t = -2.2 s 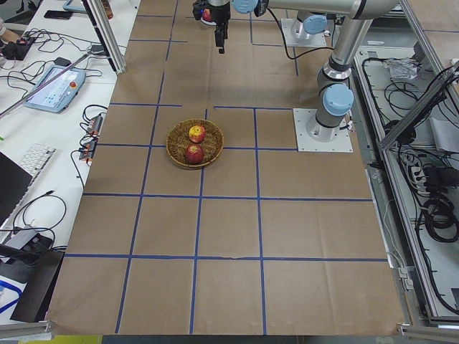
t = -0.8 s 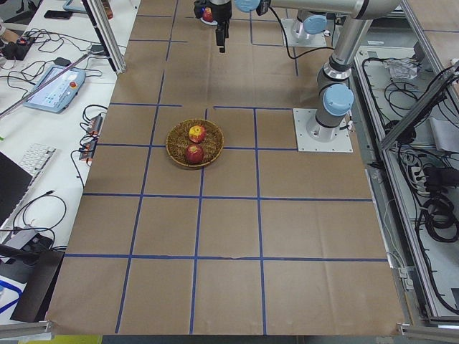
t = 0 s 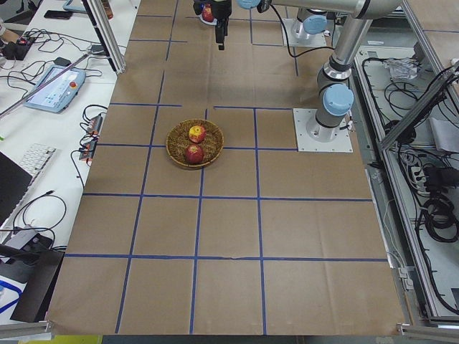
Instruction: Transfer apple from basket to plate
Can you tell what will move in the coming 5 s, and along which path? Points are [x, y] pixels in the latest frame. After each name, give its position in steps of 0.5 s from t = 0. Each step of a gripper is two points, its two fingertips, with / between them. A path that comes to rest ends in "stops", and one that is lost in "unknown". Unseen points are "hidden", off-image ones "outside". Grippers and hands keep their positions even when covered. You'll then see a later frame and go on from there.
red-yellow apple: [197, 134] [197, 134] [197, 134] [197, 134] [197, 134] [197, 134] [198, 133] [200, 121] [203, 95] [206, 75] [207, 69]
robot's left gripper: [222, 50]/[225, 36] [218, 55]/[222, 41] [203, 80]/[211, 67] [193, 112]/[203, 98] [191, 130]/[201, 116] [192, 137]/[202, 123] [194, 139]/[203, 127] [195, 136]/[200, 129] [199, 109]/[202, 102] [207, 76]/[208, 70] [209, 69]/[210, 63]

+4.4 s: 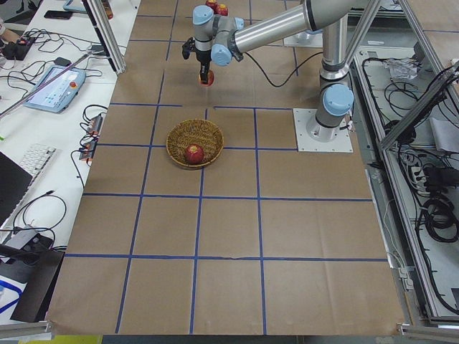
red-yellow apple: [206, 77] [207, 71] [208, 65] [207, 66] stops
robot's left gripper: [205, 84]/[207, 77] [209, 69]/[210, 62] [207, 71]/[208, 64] [206, 72]/[207, 66] [206, 71]/[207, 60] [205, 60]/[208, 48] [214, 55]/[219, 43] [216, 55]/[222, 41] [218, 59]/[223, 45] stops
robot's right gripper: outside outside outside outside outside outside outside [210, 3]/outside [204, 29]/[206, 18] [202, 52]/[204, 41] [203, 67]/[205, 57]

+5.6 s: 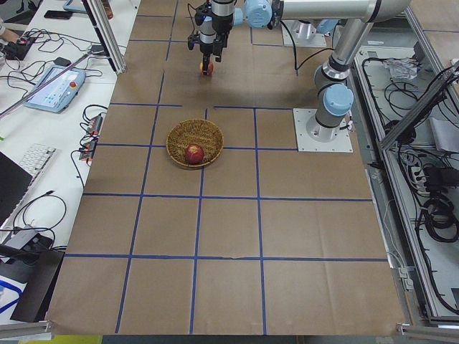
robot's right gripper: [205, 74]/[207, 64] [204, 73]/[205, 67] [202, 55]/[203, 50] [200, 16]/[201, 11] outside outside [212, 4]/[212, 0] [213, 5]/[213, 1] [214, 4]/outside outside outside

